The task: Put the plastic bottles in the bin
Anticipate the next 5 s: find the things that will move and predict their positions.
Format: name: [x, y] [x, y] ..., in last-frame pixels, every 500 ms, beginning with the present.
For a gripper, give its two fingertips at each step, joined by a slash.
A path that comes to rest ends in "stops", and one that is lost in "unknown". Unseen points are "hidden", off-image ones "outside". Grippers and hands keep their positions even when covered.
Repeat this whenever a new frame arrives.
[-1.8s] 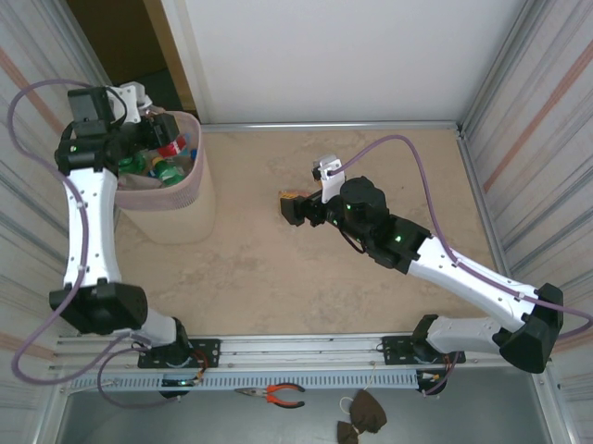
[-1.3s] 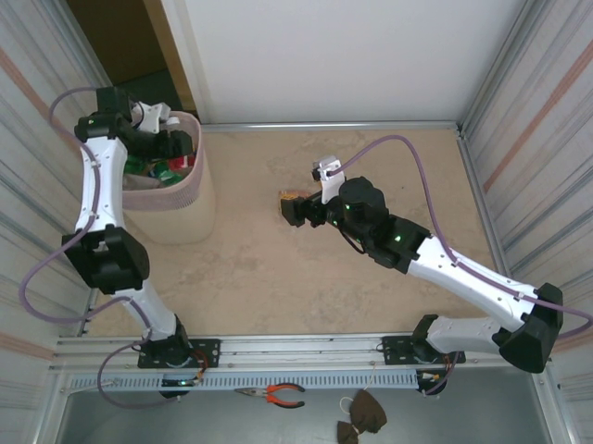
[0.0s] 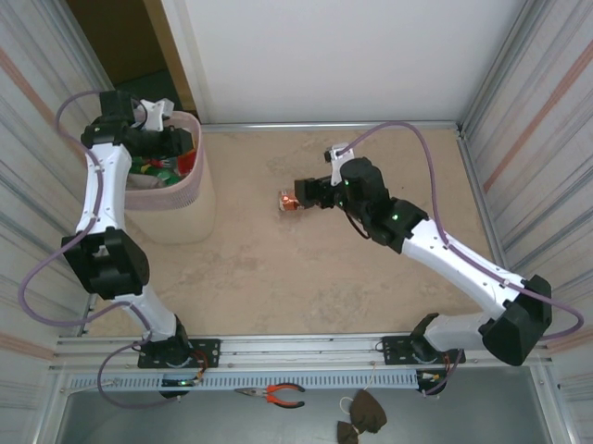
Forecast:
brown coffee bottle: [305, 200] [305, 200] [305, 200] [304, 200] [303, 199] [301, 192] [287, 168] [287, 171] [283, 173] [255, 160] [200, 148]
robot's left gripper: [189, 145]/[195, 143] [179, 135]/[187, 133] [179, 138]/[189, 136] [180, 134]/[189, 133] [181, 135]/[189, 133] [193, 145]/[209, 143] [229, 153]/[250, 151] [256, 155]/[280, 152] [267, 147]/[281, 145] [259, 137]/[273, 137] [142, 103]/[160, 99]
robot's right gripper: [300, 181]/[332, 172] [314, 185]/[336, 167] [327, 199]/[335, 179] [324, 208]/[326, 189] [321, 210]/[321, 200] [319, 207]/[321, 198] [303, 192]/[309, 184] [296, 188]/[302, 180] [287, 196]/[293, 187] [283, 200]/[299, 179] [294, 194]/[313, 170]

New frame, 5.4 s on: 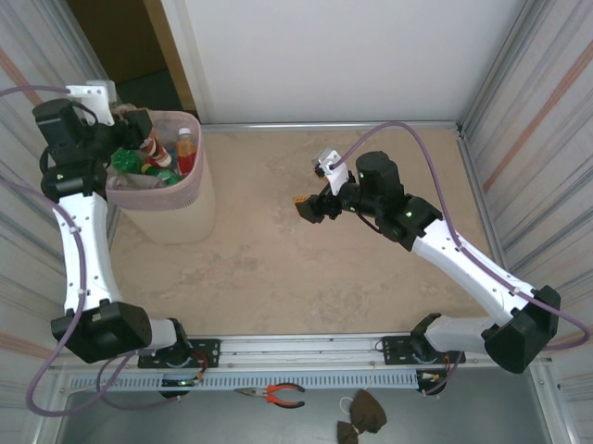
brown coffee bottle: [150, 143] [161, 150] [162, 165] [170, 157] [168, 160] [165, 164] [171, 162] stops
clear bottle with blue label: [148, 137] hidden hidden hidden hidden hidden [156, 141] [155, 141] [157, 142] stops
amber tea bottle with red label: [185, 153] [185, 154] [183, 173] [183, 173] [183, 173] [183, 173] [182, 175] stops
robot's left gripper: [126, 111]/[146, 112] [159, 121]/[178, 131] [161, 129]/[179, 140] [161, 128]/[191, 146] [178, 117]/[189, 123] [184, 139]/[195, 143] [160, 127]/[182, 135] [121, 175]/[136, 173] [140, 178]/[149, 177] [132, 198]/[149, 196] [151, 240]/[165, 233]
robot's right gripper: [296, 198]/[315, 175] [296, 199]/[315, 176] [295, 199]/[314, 176] [295, 200]/[314, 177] [294, 200]/[314, 177] [295, 200]/[314, 177] [302, 195]/[323, 174] [322, 190]/[344, 173] [326, 192]/[347, 174] [336, 194]/[359, 178] [367, 203]/[393, 196]

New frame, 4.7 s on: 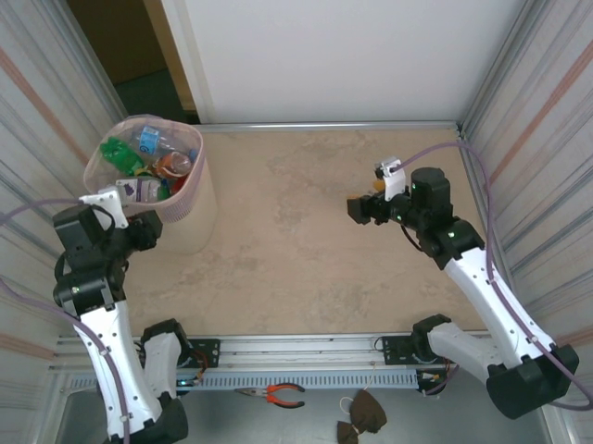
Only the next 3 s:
brown coffee bottle: [172, 166] [172, 166] [176, 150] [178, 135] [181, 121] stops
cream bin with pink rim: [156, 186] [156, 186] [159, 175] [165, 162] [170, 150] stops
clear bottle with blue label: [159, 142] [159, 142] [153, 134] [151, 123] [151, 115] stops
green bottle: [122, 155] [122, 155] [122, 151] [126, 144] [132, 137] stops
clear bottle with purple and white label: [135, 190] [135, 190] [147, 178] [158, 163] [168, 149] [171, 144] [171, 144]
amber tea bottle with red label: [179, 178] [179, 178] [188, 160] [194, 143] [197, 127] [196, 122] [196, 122]
robot's left gripper: [139, 219]/[155, 214] [157, 248]/[172, 238] [164, 243]/[191, 230] [169, 220]/[200, 219] [187, 211]/[214, 214] [193, 205]/[221, 211] [196, 207]/[224, 215]
robot's right gripper: [349, 198]/[373, 185] [383, 211]/[413, 208] [410, 215]/[443, 223] [409, 208]/[441, 215] [397, 207]/[427, 211] stops

